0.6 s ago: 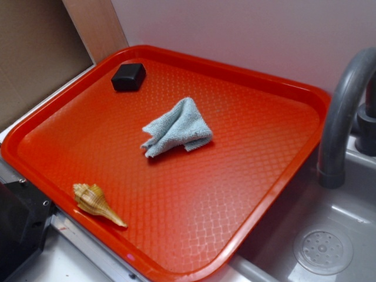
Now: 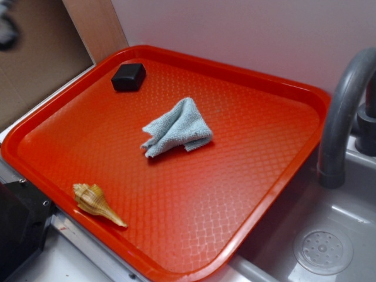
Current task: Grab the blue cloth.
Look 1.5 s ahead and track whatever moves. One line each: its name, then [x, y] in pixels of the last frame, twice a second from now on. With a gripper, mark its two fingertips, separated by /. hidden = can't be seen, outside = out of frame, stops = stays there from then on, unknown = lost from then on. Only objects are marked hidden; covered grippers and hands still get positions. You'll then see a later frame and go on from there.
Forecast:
black robot gripper: [0, 23]/[8, 46] [82, 70]/[135, 96] [133, 121]/[179, 145] [133, 128]/[173, 147]

